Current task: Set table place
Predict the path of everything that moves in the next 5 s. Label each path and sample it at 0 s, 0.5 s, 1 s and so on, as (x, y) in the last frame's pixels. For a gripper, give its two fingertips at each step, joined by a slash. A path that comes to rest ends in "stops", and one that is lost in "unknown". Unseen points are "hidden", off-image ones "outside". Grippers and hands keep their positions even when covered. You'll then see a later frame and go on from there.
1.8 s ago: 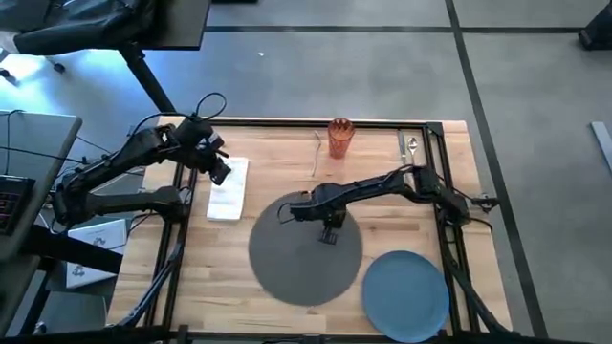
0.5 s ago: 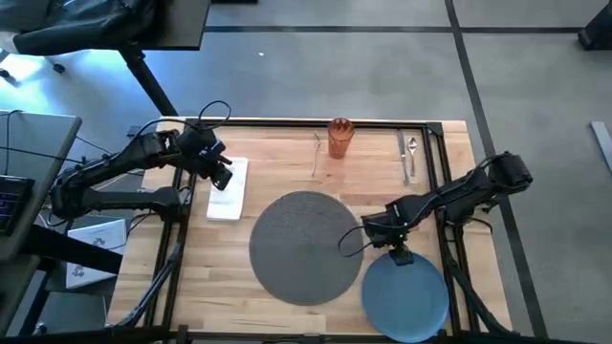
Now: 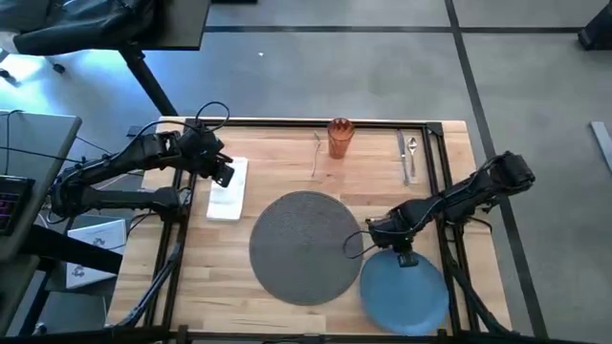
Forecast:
blue plate: (404, 291) (402, 286) (398, 285) (396, 282) (366, 274) (329, 263) (306, 245) (301, 238) (303, 241) (314, 240) (316, 240)
left gripper: (232, 161)/(221, 173) (233, 159)/(222, 171) (233, 159)/(222, 171) (233, 159)/(222, 171) (234, 161)/(222, 173) (235, 164)/(223, 176) (236, 171)/(225, 181) (237, 176)/(226, 185) (238, 179)/(227, 187) (236, 180)/(227, 183) (236, 180)/(233, 180)
right gripper: (401, 253)/(403, 258) (399, 244)/(401, 248) (395, 243)/(397, 247) (385, 243)/(388, 247) (368, 234)/(368, 238) (349, 223)/(347, 227) (339, 212)/(336, 216) (338, 212)/(335, 216) (344, 222)/(340, 227) (354, 222)/(349, 231) (362, 214)/(363, 227)

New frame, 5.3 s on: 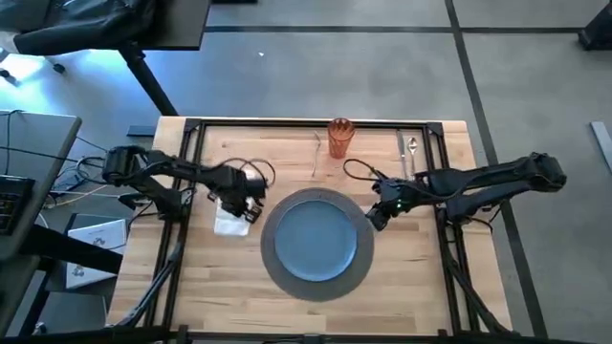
white napkin: (236, 203) (246, 235) (248, 238) (250, 240) (252, 240) stops
translucent orange cup: (339, 138) (339, 138) (339, 138) (339, 138) (339, 138) (339, 138) (339, 138) (348, 141) stops
left gripper: (241, 188)/(237, 188) (249, 219)/(245, 220) (249, 220)/(245, 221) (259, 212)/(254, 213) (283, 189)/(274, 191) (307, 166)/(295, 169) (324, 165)/(309, 165) (318, 172)/(312, 171) (275, 190)/(271, 190) (258, 235)/(254, 236) (254, 258)/(250, 258)
right gripper: (368, 209)/(374, 221) (368, 208)/(380, 218) (368, 205)/(380, 216) stops

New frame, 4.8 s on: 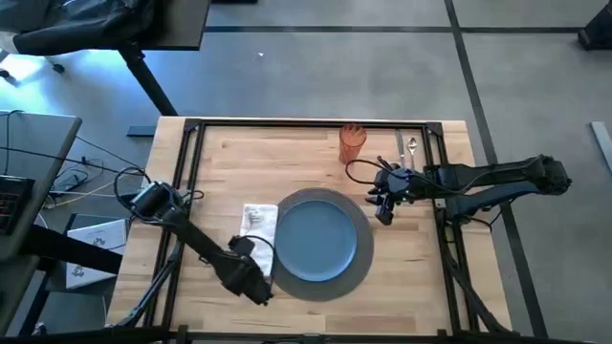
translucent orange cup: (351, 143) (351, 143) (351, 143) (351, 143) (351, 143) (351, 143) (347, 145) (340, 148) stops
silver knife: (403, 157) (403, 157) (403, 157) (403, 157) (403, 157) (402, 157) (397, 174) (382, 209) (367, 230) (363, 235) (359, 239)
left gripper: (252, 267)/(249, 268) (257, 245)/(251, 245) (260, 235)/(250, 234) (262, 226)/(249, 224) (264, 216)/(249, 214) (260, 199)/(246, 200) (244, 161)/(232, 170) (238, 139)/(227, 155) stops
right gripper: (365, 200)/(379, 212) (365, 202)/(379, 213) (376, 187)/(390, 194) (386, 172)/(401, 174) (396, 160)/(408, 159) (400, 161)/(405, 161) (395, 178)/(399, 178) (380, 211)/(384, 211) (366, 231)/(369, 231) (362, 236)/(366, 236) (358, 241)/(362, 240)

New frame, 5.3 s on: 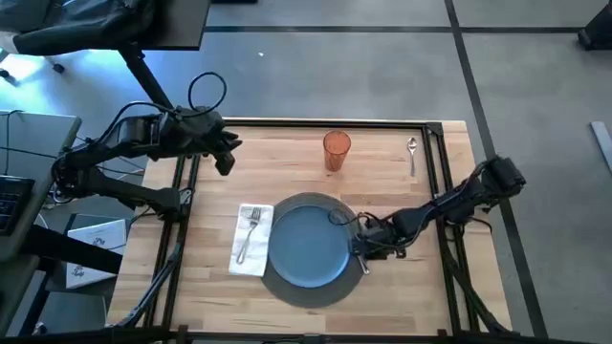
left gripper: (242, 142)/(229, 158) (242, 143)/(229, 158) (242, 143)/(229, 158) (242, 143)/(229, 159) (242, 143)/(229, 159) (242, 143)/(229, 159) (242, 143)/(229, 159) (243, 142)/(231, 158) (245, 140)/(235, 155) (252, 141)/(243, 157) (254, 139)/(247, 155)
right gripper: (356, 244)/(360, 243) (353, 243)/(357, 242) (350, 242)/(355, 241) (348, 241)/(354, 240) (348, 245)/(354, 244) (347, 246)/(356, 245) (359, 227)/(372, 227) (386, 190)/(400, 190) (398, 166)/(413, 166) (404, 154)/(417, 154) (402, 146)/(415, 146)

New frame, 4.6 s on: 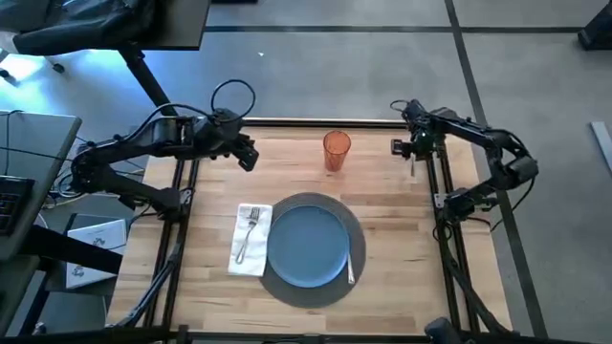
silver spoon: (412, 155) (412, 155) (412, 155) (412, 155) (408, 161) (401, 170) (394, 180) (394, 180) (393, 188) (392, 199) (390, 210)
left gripper: (254, 142)/(246, 158) (254, 139)/(247, 155) (258, 137)/(249, 153) (262, 139)/(251, 154) (263, 140)/(252, 156) (264, 142)/(252, 157) (265, 143)/(252, 159) (266, 145)/(252, 160) (266, 147)/(252, 162) stops
right gripper: (404, 154)/(417, 154) (402, 144)/(415, 144) (403, 148)/(415, 148) (407, 153)/(414, 154) (405, 161)/(410, 161) (399, 170)/(403, 171) (392, 180)/(396, 181) (392, 180)/(396, 181) (391, 188)/(395, 188) (390, 197)/(394, 198) (389, 207)/(392, 207)

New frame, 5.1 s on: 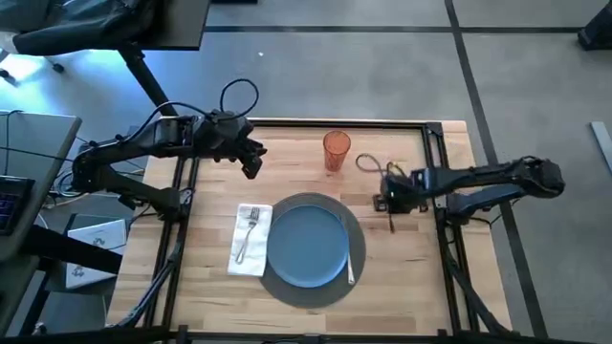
translucent orange cup: (336, 150) (336, 150) (336, 150) (336, 150) (336, 150) (336, 150) (336, 150) (336, 151) (358, 172) (369, 187) (369, 193)
silver spoon: (390, 212) (362, 245) (356, 244) stops
left gripper: (267, 151)/(252, 165) (262, 152)/(246, 165) (259, 153)/(241, 166) stops
right gripper: (388, 209)/(392, 209) (361, 241)/(364, 241) (354, 241)/(358, 241) (352, 241)/(359, 241) (346, 228)/(356, 229) (333, 194)/(346, 196) (329, 154)/(344, 159) (330, 152)/(341, 158) (349, 175)/(357, 180) (357, 189)/(365, 195) (356, 195)/(365, 201)

